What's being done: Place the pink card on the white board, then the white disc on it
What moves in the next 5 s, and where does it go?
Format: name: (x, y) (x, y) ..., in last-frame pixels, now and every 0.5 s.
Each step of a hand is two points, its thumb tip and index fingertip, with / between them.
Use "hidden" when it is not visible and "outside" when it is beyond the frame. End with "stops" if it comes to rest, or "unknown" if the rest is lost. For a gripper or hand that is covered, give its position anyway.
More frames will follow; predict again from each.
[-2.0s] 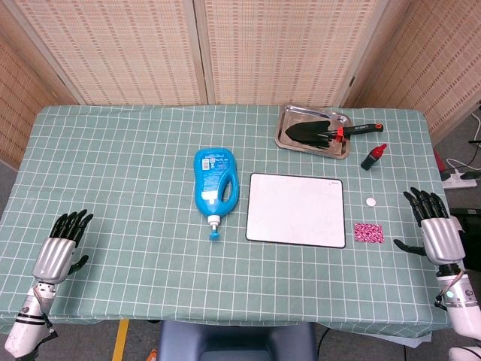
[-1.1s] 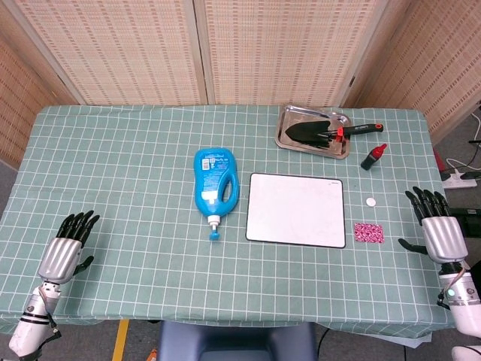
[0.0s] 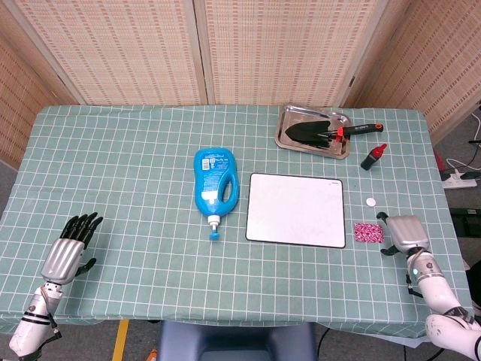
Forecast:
pink patterned card: (369, 233) (369, 233) (369, 233) (369, 233) (369, 233) (369, 234) (367, 233) (346, 217) (310, 208) (304, 209) (304, 210)
left robot hand: (95, 259)/(102, 217) (95, 259)/(102, 217) (95, 258)/(102, 217) (95, 258)/(101, 217) (95, 258)/(101, 216) (95, 258)/(101, 216) (95, 257)/(101, 215) (93, 256)/(98, 214) (89, 253)/(91, 209) stops
right robot hand: (381, 250)/(377, 217) (375, 244)/(372, 219) (373, 245)/(370, 220) (371, 247)/(369, 222) (372, 246)/(370, 222) (373, 246)/(371, 223) (371, 244)/(370, 223) (352, 227)/(349, 207) (316, 217)/(312, 198) (316, 217)/(311, 195) (343, 211)/(339, 184)

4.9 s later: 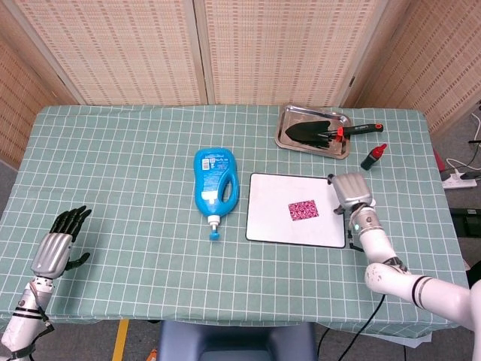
small white disc: (371, 202) (371, 202) (371, 202) (371, 202) (371, 202) (371, 202) (369, 201) (351, 200) (320, 204) (307, 207) (306, 208)
right robot hand: (334, 211)/(329, 183) (380, 208)/(380, 187) (375, 207)/(376, 193) (373, 208)/(374, 195) (371, 210)/(371, 196) (370, 209)/(370, 196) (368, 208)/(368, 195) (350, 206)/(349, 194) (320, 211)/(317, 198) (310, 216)/(304, 201) (313, 215)/(305, 192)

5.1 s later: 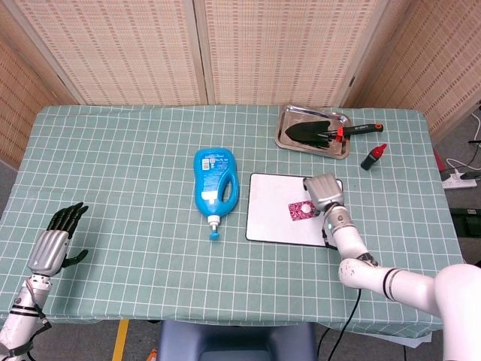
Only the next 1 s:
right robot hand: (315, 214)/(306, 189) (389, 206)/(392, 163) (411, 241)/(440, 204)

